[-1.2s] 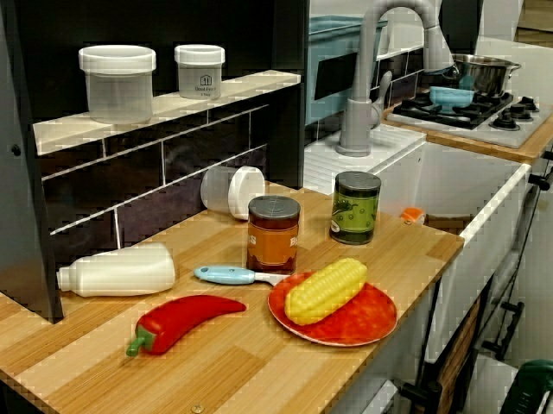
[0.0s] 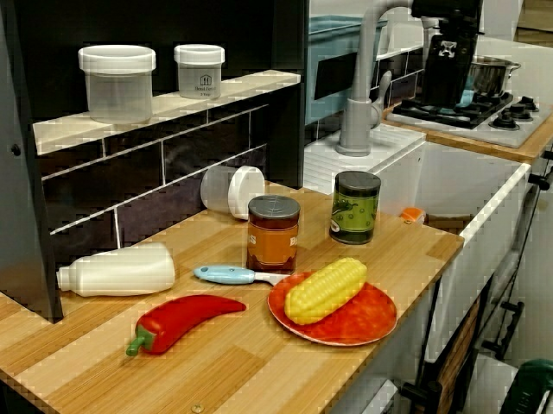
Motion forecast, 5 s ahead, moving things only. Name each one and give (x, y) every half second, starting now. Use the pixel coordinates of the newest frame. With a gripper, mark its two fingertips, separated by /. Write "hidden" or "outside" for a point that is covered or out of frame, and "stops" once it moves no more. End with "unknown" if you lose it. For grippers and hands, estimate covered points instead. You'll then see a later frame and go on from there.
black robot gripper: (431, 97)/(445, 107) (416, 109)/(437, 123) (402, 122)/(430, 139) (386, 145)/(420, 163) (371, 175)/(409, 194) (343, 235)/(387, 247) (328, 266)/(375, 275) (331, 253)/(378, 262) (334, 240)/(380, 250) (335, 244)/(379, 259) (328, 243)/(371, 260)

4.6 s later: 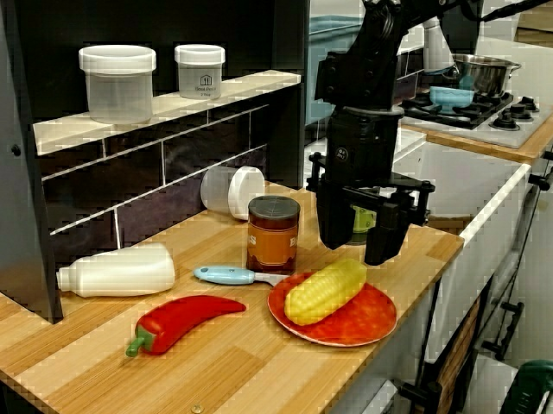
black robot gripper: (335, 245)/(378, 261) (327, 243)/(369, 259) (321, 242)/(362, 258) (319, 243)/(359, 258) (317, 243)/(356, 259) (316, 249)/(355, 266) (316, 255)/(355, 273) (319, 262)/(358, 280) (317, 268)/(356, 285) (308, 272)/(347, 290) (300, 276)/(338, 294)

